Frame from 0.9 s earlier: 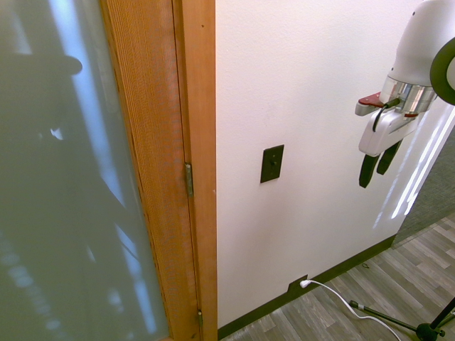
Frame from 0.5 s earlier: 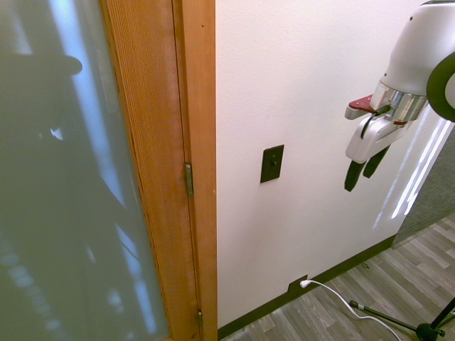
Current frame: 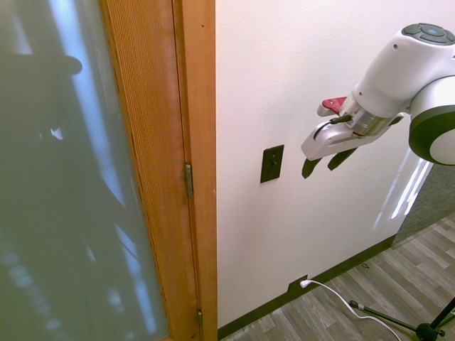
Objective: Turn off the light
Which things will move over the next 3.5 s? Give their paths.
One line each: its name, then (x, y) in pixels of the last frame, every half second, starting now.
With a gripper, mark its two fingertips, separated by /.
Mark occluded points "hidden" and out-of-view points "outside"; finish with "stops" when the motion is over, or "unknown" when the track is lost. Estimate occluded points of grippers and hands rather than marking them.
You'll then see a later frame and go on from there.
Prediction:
robot gripper: (305, 178)/(331, 169) (275, 164)/(302, 154) (272, 161)/(294, 153) (274, 160)/(284, 156) (273, 162)/(277, 161) (272, 167)/(275, 166) (281, 166)/(284, 165) (291, 163)/(294, 162)

